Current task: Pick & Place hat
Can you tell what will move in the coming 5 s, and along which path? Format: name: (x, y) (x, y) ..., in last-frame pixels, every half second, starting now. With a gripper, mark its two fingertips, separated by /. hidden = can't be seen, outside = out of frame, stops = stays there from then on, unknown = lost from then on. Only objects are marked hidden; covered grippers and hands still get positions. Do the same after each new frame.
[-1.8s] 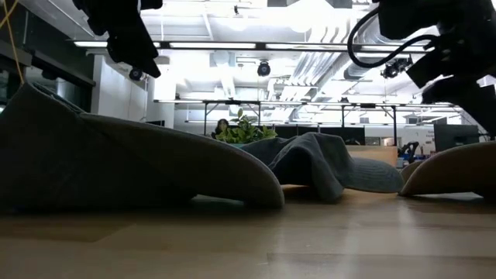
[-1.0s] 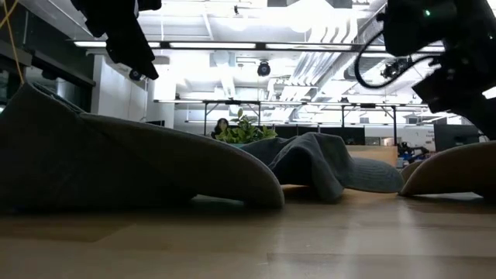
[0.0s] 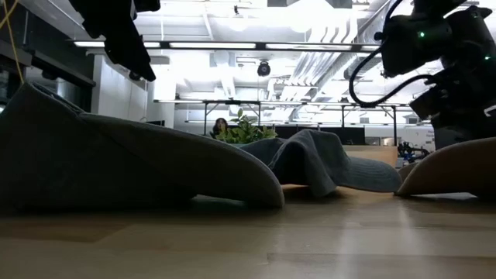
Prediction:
tan baseball cap: (463, 168) (463, 169) (463, 169) (463, 169) (464, 171) (465, 173) (466, 173) (468, 173) (474, 160) (468, 112) (450, 64)
robot's left gripper: (153, 79)/(149, 64) (154, 79)/(150, 64) (154, 79)/(150, 64) (154, 79)/(149, 64) (153, 79)/(149, 64) (153, 79)/(148, 65) (153, 79)/(149, 65) (153, 80)/(149, 65) (152, 80)/(149, 65) (153, 77)/(150, 60) (205, 22)/outside
robot's right gripper: outside outside/(482, 155) (492, 157)/(464, 160) outside/(480, 165) outside outside outside outside outside outside (487, 52)/(485, 54)

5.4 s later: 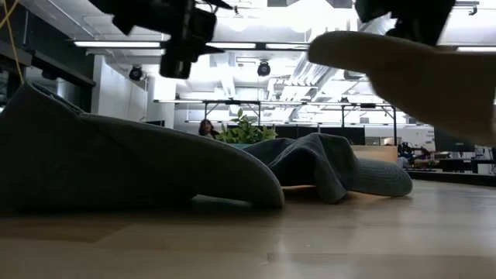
tan baseball cap: (422, 85) (360, 85) (307, 74) (298, 77) (295, 81) (295, 80) (297, 77) (295, 71) (281, 55) (262, 45) (227, 55)
robot's left gripper: (225, 48)/(233, 10) (260, 60)/(269, 26) (259, 76)/(270, 43) (255, 79)/(264, 53) (258, 65)/(258, 65) (258, 64)/(258, 64) (258, 63)/(258, 63) (264, 54)/(264, 54) (268, 36)/(268, 36) (236, 38)/(236, 38) (207, 50)/(207, 50)
robot's right gripper: (428, 59)/(427, 60) (379, 66)/(378, 68) (332, 60)/(332, 61) (324, 62)/(324, 63) (321, 61)/(320, 62) (321, 59)/(320, 62) (324, 47)/(322, 59) (339, 18)/(339, 30) (352, 31)/(353, 41) (366, 60)/(369, 70) (366, 74)/(370, 87)

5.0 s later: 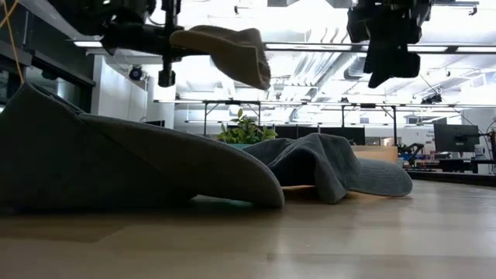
tan baseball cap: (228, 54) (210, 65) (203, 68) (197, 70) (197, 71) (196, 77) (195, 77) (194, 80) (194, 81) stops
robot's left gripper: (208, 50)/(208, 50) (191, 63)/(191, 63) (181, 69)/(181, 69) (177, 69)/(177, 69) (177, 70)/(177, 70) (177, 75)/(177, 75) (177, 74)/(177, 74) (177, 80)/(177, 80) (177, 80)/(177, 80) (177, 80)/(177, 80) (177, 88)/(177, 70)
robot's right gripper: (367, 74)/(371, 87) (334, 64)/(339, 79) (269, 65)/(277, 80) (249, 83)/(256, 98) (247, 82)/(257, 103) (238, 82)/(246, 106) (216, 81)/(224, 106) (213, 90)/(220, 108) (217, 99)/(218, 100) stops

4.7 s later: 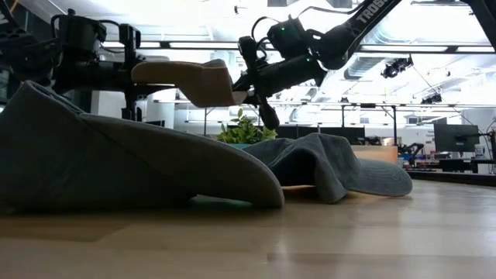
tan baseball cap: (194, 82) (195, 87) (196, 96) (197, 105) (199, 114) (204, 119) (199, 103) (179, 96) (162, 107) (165, 119) (181, 123)
robot's left gripper: (177, 83)/(177, 74) (177, 89)/(177, 69) (177, 91)/(177, 68) (178, 95)/(177, 66) (166, 99)/(165, 72) (173, 77)/(169, 51) (171, 82)/(170, 58) (168, 65)/(167, 44) (168, 73)/(169, 52) stops
robot's right gripper: (217, 98)/(217, 98) (217, 98)/(218, 98) (217, 98)/(217, 98) (218, 98)/(218, 98) (219, 101)/(219, 101) (217, 97)/(217, 97) (206, 66)/(206, 66) (188, 67)/(188, 67) (163, 67)/(163, 67) (172, 100)/(172, 100) (192, 103)/(192, 103)

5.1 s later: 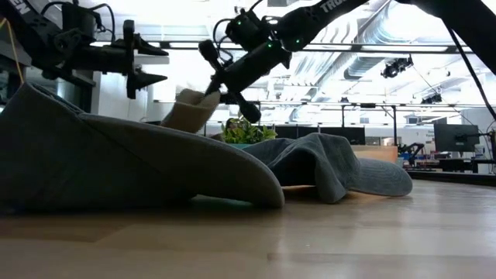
tan baseball cap: (184, 124) (194, 132) (197, 137) (197, 138) (199, 142) stops
robot's left gripper: (168, 74)/(169, 53) (168, 76)/(169, 55) (168, 75)/(169, 54) (169, 74)/(168, 52) (169, 73)/(168, 51) (170, 70)/(167, 46) (184, 76)/(180, 51) (187, 79)/(186, 66) (178, 82)/(178, 81) (138, 79)/(138, 79) (97, 86)/(97, 86)
robot's right gripper: (195, 105)/(195, 105) (213, 124)/(213, 124) (208, 130)/(208, 130) (203, 125)/(206, 129) (208, 123)/(220, 135) (230, 111)/(242, 121) (262, 86)/(270, 93) (286, 78)/(289, 80) (316, 87)/(317, 88) (339, 91)/(339, 91) (334, 89)/(334, 89)

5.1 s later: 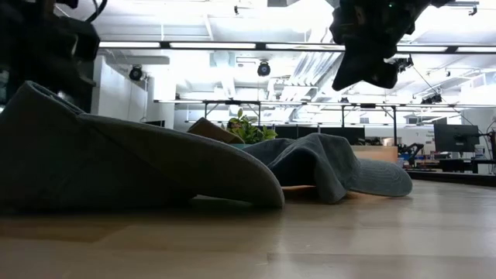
dark gray baseball cap: (120, 155) (120, 155) (120, 155) (120, 155) (122, 155) (132, 155) (135, 155) (135, 154) (139, 139) (155, 103) (149, 84)
robot's left gripper: (85, 95)/(85, 95) (45, 133)/(45, 133) (24, 150)/(39, 136) (8, 196)/(52, 168) (12, 211)/(59, 181) (27, 219)/(74, 186) (51, 209)/(55, 206) (71, 179)/(71, 179) (109, 95)/(109, 95) (137, 29)/(137, 29) outside
robot's right gripper: (334, 88)/(334, 88) (338, 81)/(338, 82) (340, 75)/(340, 81) (339, 74)/(340, 82) (340, 72)/(341, 80) (345, 67)/(346, 77) (348, 65)/(349, 74) (343, 58)/(345, 69) (336, 48)/(339, 65) (291, 42)/(301, 71) (247, 47)/(254, 77)

